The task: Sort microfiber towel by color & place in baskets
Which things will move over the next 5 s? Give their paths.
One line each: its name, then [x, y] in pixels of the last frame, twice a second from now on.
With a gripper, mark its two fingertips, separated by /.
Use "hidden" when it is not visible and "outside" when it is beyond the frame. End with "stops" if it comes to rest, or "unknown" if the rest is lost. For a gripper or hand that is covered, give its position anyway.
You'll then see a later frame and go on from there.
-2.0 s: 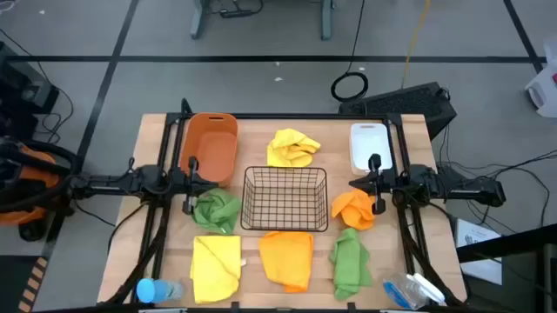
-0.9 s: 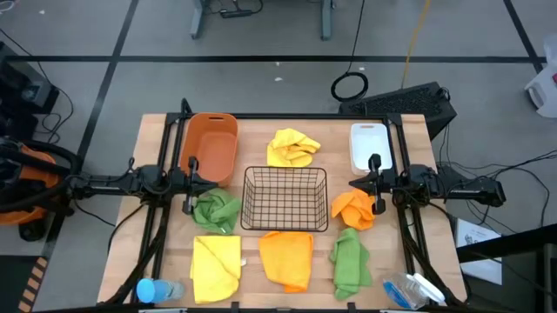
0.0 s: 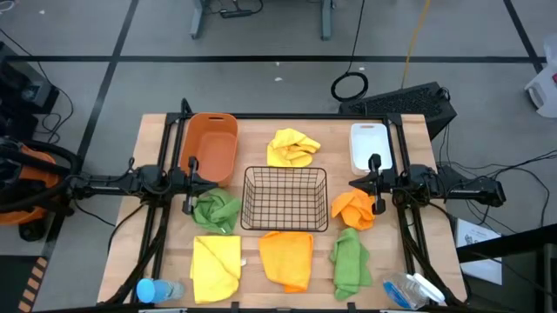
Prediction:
robot's left gripper: [218, 186]/[218, 187] [218, 186]/[218, 187] [218, 186]/[218, 187] [218, 186]/[218, 187] [218, 186]/[218, 187] [218, 186]/[218, 187] [218, 186]/[218, 186] [212, 181]/[212, 181] [206, 174]/[206, 174] [207, 161]/[207, 161] [217, 157]/[217, 157]

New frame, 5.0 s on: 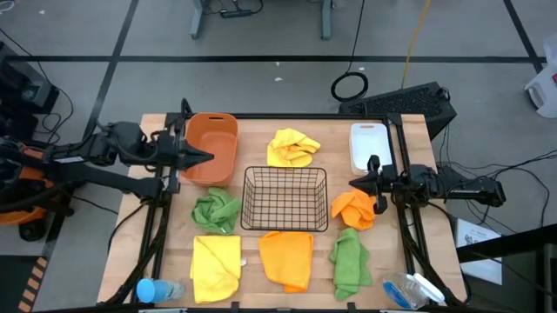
robot's left gripper: [217, 157]/[217, 157] [229, 162]/[229, 162] [231, 155]/[231, 156] [233, 158]/[233, 158] [248, 158]/[248, 158] [260, 134]/[262, 140] [262, 126]/[265, 134] [272, 127]/[274, 134] [277, 124]/[283, 141] [277, 129]/[283, 145] [280, 138]/[284, 153]
robot's right gripper: [349, 183]/[349, 183] [371, 169]/[371, 169] [385, 151]/[385, 151] [360, 164]/[360, 164] [342, 172]/[342, 172] [337, 177]/[337, 177] [334, 180]/[334, 180] [330, 183]/[330, 183] stops

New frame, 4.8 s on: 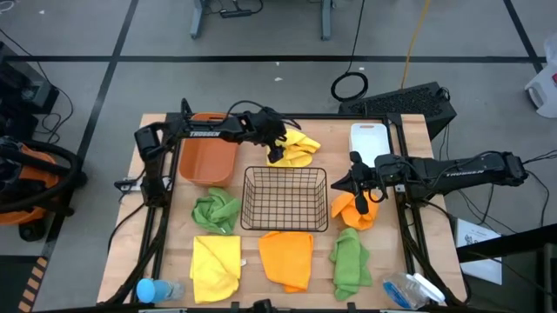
crumpled yellow towel: [292, 149] [292, 149] [292, 149] [295, 150] [298, 150] [299, 148] [297, 146] [293, 148] [298, 155] [313, 170] [329, 186]
robot's left gripper: [280, 134]/[285, 150] [281, 140]/[284, 151] [286, 137]/[286, 138] [293, 130]/[293, 131] [295, 130]/[296, 131] [297, 127]/[297, 128] [300, 127]/[300, 127] [301, 138]/[301, 139] [290, 148]/[290, 150] [282, 161]/[282, 175] [291, 148]/[292, 163]
robot's right gripper: [330, 186]/[330, 186] [330, 186]/[330, 186] [330, 186]/[330, 186] [330, 169]/[330, 169] [322, 156]/[328, 144] [314, 158]/[321, 140] [299, 151]/[308, 135] [279, 148]/[283, 141] [300, 133]/[300, 133] [316, 134]/[316, 134] [323, 173]/[323, 173]

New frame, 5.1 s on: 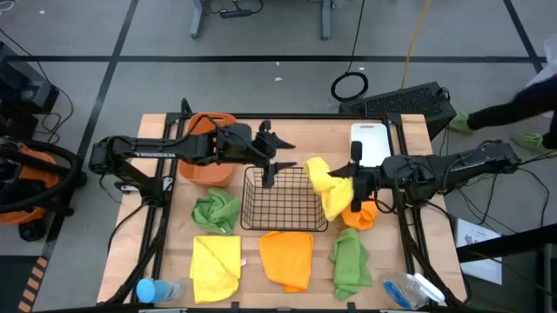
crumpled yellow towel: [332, 189] [333, 190] [334, 191] [335, 191] [334, 189] [331, 181] [320, 171] [317, 167] [317, 172] [315, 181] [315, 177]
robot's left gripper: [295, 144]/[296, 160] [309, 165]/[305, 179] [314, 161]/[314, 187] [319, 176]/[318, 202] [327, 176]/[326, 194] [324, 173]/[324, 173] [310, 159]/[310, 160] [308, 158]/[308, 158] [309, 162]/[309, 163] [307, 174]/[307, 175] [304, 161]/[304, 162]
robot's right gripper: [324, 177]/[324, 177] [326, 175]/[326, 175] [326, 177]/[326, 177] [326, 177]/[326, 177] [326, 177]/[326, 177] [327, 179]/[328, 171] [340, 180]/[343, 162] [327, 187]/[331, 169] [315, 180]/[320, 168] [313, 179]/[318, 165] [314, 192]/[314, 191]

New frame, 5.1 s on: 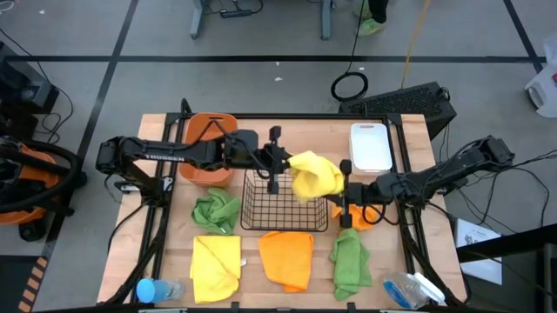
crumpled yellow towel: [315, 176] [316, 171] [316, 170] [314, 171] [308, 176] [301, 180] [297, 181] [304, 174] [330, 157] [350, 142] [363, 131]
robot's left gripper: [303, 162]/[303, 162] [299, 157]/[299, 158] [302, 139]/[302, 140] [302, 155]/[302, 156] [301, 165]/[301, 166] [302, 174]/[301, 174] [300, 179]/[299, 180] [300, 167]/[298, 176] [282, 155]/[281, 175] [278, 161]/[278, 179] [285, 167]/[285, 186]
robot's right gripper: [314, 193]/[314, 193] [319, 199]/[322, 185] [324, 193]/[334, 171] [328, 220]/[331, 195] [332, 203]/[336, 177] [309, 187]/[312, 161] [294, 186]/[296, 166] [299, 179]/[299, 178] [324, 161]/[324, 161] [352, 139]/[352, 139] [363, 128]/[363, 128]

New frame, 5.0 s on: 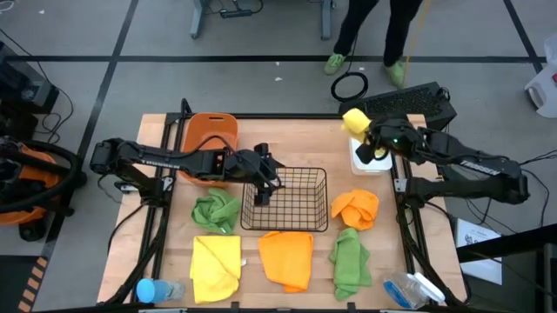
crumpled yellow towel: [363, 131] [366, 137] [369, 142] [370, 146] stops
robot's left gripper: [285, 167]/[285, 186] [286, 175]/[286, 195] [286, 177]/[286, 196] [286, 177]/[286, 196] [286, 183]/[284, 202] [285, 184]/[284, 203] stops
robot's right gripper: [363, 128]/[363, 128] [368, 132]/[368, 132] [372, 137]/[372, 137] [371, 144]/[372, 144] [371, 146]/[379, 145] [365, 141]/[377, 139] [366, 137]/[367, 137] [363, 149]/[363, 149] [363, 146]/[363, 146] [373, 139]/[373, 139] [367, 145]/[367, 145]

